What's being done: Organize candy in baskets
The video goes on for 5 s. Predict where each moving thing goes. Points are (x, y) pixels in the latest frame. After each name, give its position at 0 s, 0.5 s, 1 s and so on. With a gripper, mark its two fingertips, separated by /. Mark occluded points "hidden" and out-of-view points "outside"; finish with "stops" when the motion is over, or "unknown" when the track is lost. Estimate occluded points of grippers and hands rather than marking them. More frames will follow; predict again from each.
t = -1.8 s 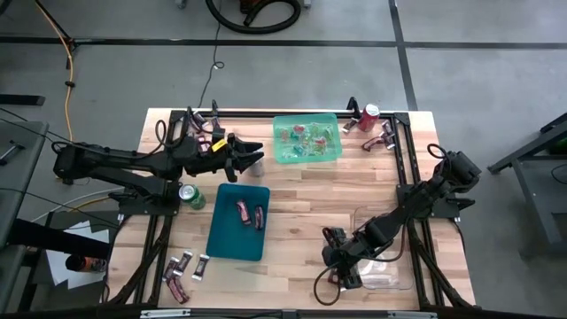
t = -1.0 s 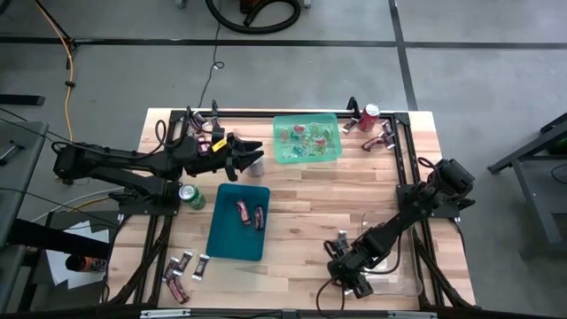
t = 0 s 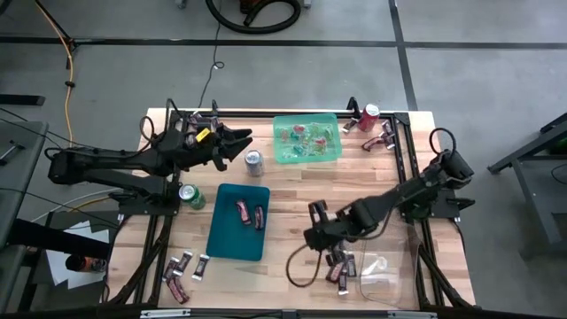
pink-brown candy bar: (335, 272) (335, 272) (334, 272) (333, 271) (325, 262) (285, 236) (257, 236) (250, 240) stops
robot's left gripper: (252, 131)/(252, 139) (251, 135)/(251, 143) (251, 135)/(251, 143) (250, 132)/(251, 139) (250, 130)/(250, 138) (244, 127)/(242, 136) (244, 128)/(243, 137) (244, 128)/(243, 138) (249, 133)/(249, 142) (213, 129)/(223, 132) (196, 148)/(206, 146)
robot's right gripper: (312, 237)/(312, 237) (331, 267)/(331, 265) (341, 273)/(337, 260) (344, 268)/(338, 256) (337, 258)/(337, 257) (284, 225)/(284, 225) (257, 228)/(257, 226) (272, 205)/(274, 194) (332, 173)/(337, 163) (349, 170)/(357, 161) (345, 170)/(354, 162)

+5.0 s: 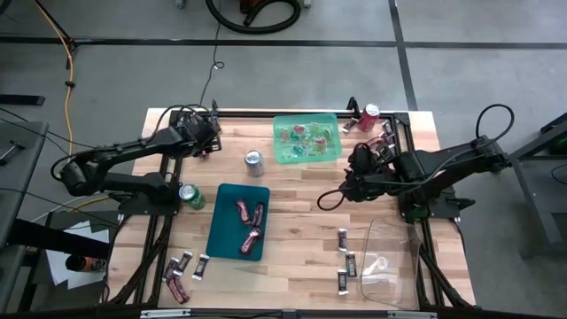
pink-brown candy bar: (203, 148) hidden hidden hidden (236, 232) (231, 236) stops
pink-brown candy bar: (374, 142) (374, 142) (374, 142) (374, 142) (374, 142) hidden hidden hidden hidden hidden (332, 150)
robot's left gripper: (196, 148)/(206, 146) (200, 152)/(209, 149) (227, 139)/(228, 139) (236, 196)/(236, 196) (229, 224)/(230, 229) (241, 191)/(244, 203) (238, 155)/(243, 165) (239, 119)/(247, 126) (240, 98)/(249, 104) (228, 64)/(237, 73) (245, 74)/(248, 82)
robot's right gripper: (345, 170)/(354, 162) (345, 170)/(353, 162) (345, 170)/(353, 162) (345, 171)/(353, 161) (345, 171)/(352, 161) (352, 163)/(362, 158) (365, 151)/(374, 155) (367, 147)/(374, 154) (365, 146)/(371, 153) (368, 148)/(369, 148) (319, 157)/(319, 157)

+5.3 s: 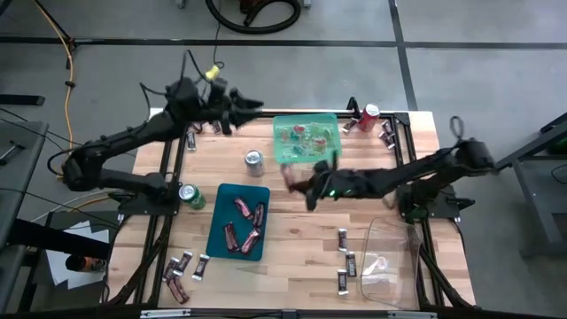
pink-brown candy bar: (288, 176) (267, 204) (251, 226) stops
pink-brown candy bar: (194, 124) hidden hidden hidden hidden hidden hidden hidden hidden (251, 184) (244, 209)
robot's left gripper: (264, 106)/(263, 114) (272, 138)/(269, 149) (248, 130)/(250, 141) (198, 122)/(211, 120) (195, 128)/(206, 123) (193, 132)/(201, 125) (196, 132)/(202, 128) (212, 120)/(212, 120) (254, 120)/(254, 120) (235, 199)/(235, 199) (231, 213)/(233, 217)
robot's right gripper: (292, 187)/(292, 187) (258, 218)/(259, 215) (265, 210)/(269, 198) (320, 187)/(327, 178) (325, 174)/(334, 168) (335, 172)/(345, 166) (337, 174)/(346, 167) (339, 168)/(348, 161) (351, 155)/(359, 147) (343, 159)/(350, 151) (325, 177)/(328, 171)

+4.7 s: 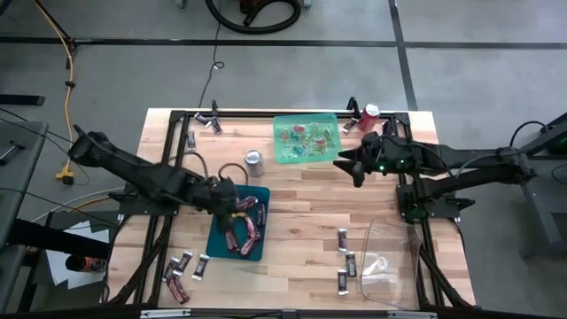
dark candy bar with silver ends: (342, 239) (342, 239) (342, 239) (342, 239) (342, 239) (342, 239) hidden hidden hidden hidden (391, 254)
robot's left gripper: (235, 209)/(235, 209) (231, 210)/(234, 220) (254, 174)/(258, 186) (256, 168)/(262, 177) (252, 169)/(257, 181) (252, 172)/(255, 184) (252, 167)/(257, 179) (253, 161)/(259, 172) stops
robot's right gripper: (333, 162)/(338, 154) (320, 186)/(323, 179) (331, 166)/(338, 158) (327, 196)/(334, 188) (340, 236)/(351, 230) (336, 237)/(347, 233) (335, 221)/(336, 220) (352, 227)/(353, 226) (391, 253)/(394, 251) (371, 254)/(381, 245) (348, 180)/(362, 176)

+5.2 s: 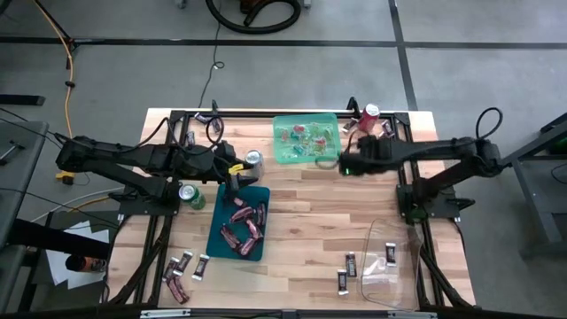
clear plastic container: (391, 263) (391, 263) (391, 263) (391, 255) (391, 250) stops
dark candy bar with silver ends: (391, 254) (391, 254) (391, 254) (389, 247) (388, 242) stops
robot's left gripper: (253, 168)/(257, 179) (243, 138)/(249, 149) (243, 109)/(251, 116) (244, 101)/(251, 107) (240, 97)/(248, 103) stops
robot's right gripper: (358, 164)/(372, 163) (373, 137)/(386, 141) (383, 140)/(391, 149) (389, 133)/(393, 143) (390, 131)/(393, 138) (392, 138)/(392, 138) (392, 138)/(392, 138) (384, 142)/(384, 142) (380, 156)/(380, 156) (362, 160)/(362, 160) (349, 162)/(353, 157)

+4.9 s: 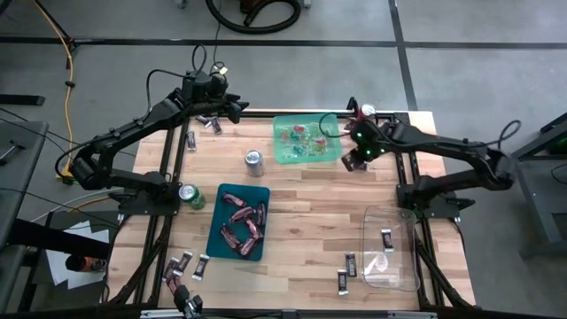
dark candy bar with silver ends: (216, 125) (216, 125) (216, 125) (216, 125) (216, 125) (216, 125) (216, 125) (216, 125) (216, 125) (226, 123) (245, 118)
robot's left gripper: (240, 98)/(248, 103) (240, 97)/(247, 102) (239, 96)/(247, 101) (245, 89)/(251, 95) (250, 82)/(255, 89) (250, 83)/(256, 89) (243, 91)/(252, 96) (211, 127)/(223, 126) (213, 132)/(223, 129) (221, 126)/(221, 126) (241, 141)/(241, 141)
robot's right gripper: (350, 159)/(353, 157) (354, 174)/(357, 161) (359, 174)/(359, 161) (358, 160)/(358, 159) (358, 203)/(358, 203) (374, 235)/(377, 231) (363, 222)/(370, 212) (349, 193)/(357, 183) (344, 187)/(353, 178) (344, 188)/(352, 178) (326, 174)/(333, 163)

